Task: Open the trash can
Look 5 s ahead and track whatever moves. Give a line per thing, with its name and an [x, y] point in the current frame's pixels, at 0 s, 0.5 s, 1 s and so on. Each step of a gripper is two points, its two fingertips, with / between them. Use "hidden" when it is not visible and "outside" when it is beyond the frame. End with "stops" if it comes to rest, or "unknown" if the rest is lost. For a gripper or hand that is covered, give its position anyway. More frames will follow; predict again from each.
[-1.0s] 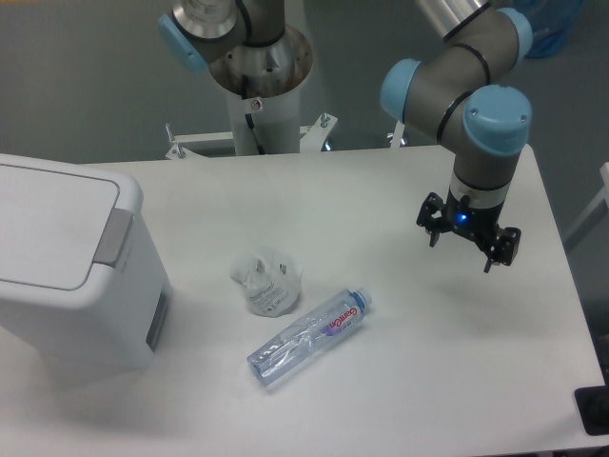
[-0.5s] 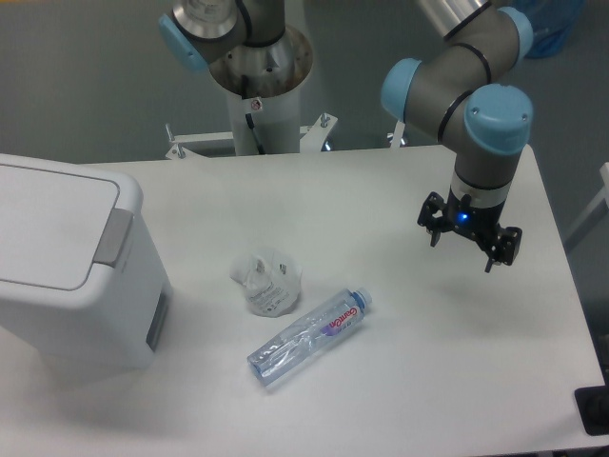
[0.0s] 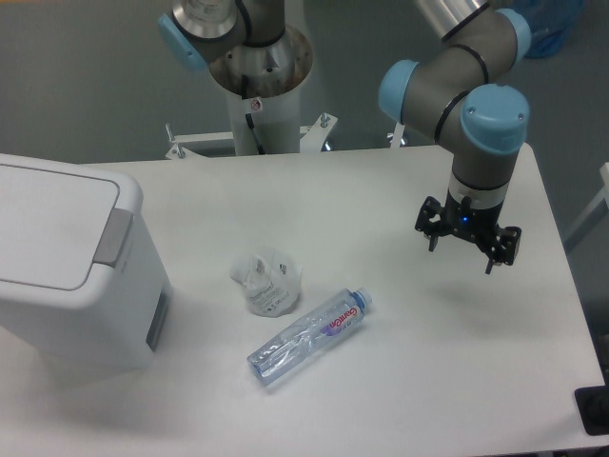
gripper: [491, 270]/[438, 250] [484, 270]/[428, 255] [456, 274]/[395, 262] [402, 279]/[338, 272] [360, 276]/[293, 265] [296, 276]/[223, 261] [203, 274]/[129, 252] [192, 271]/[123, 249] [183, 269]/[114, 246] [188, 271]/[120, 250] [192, 268]/[120, 246]

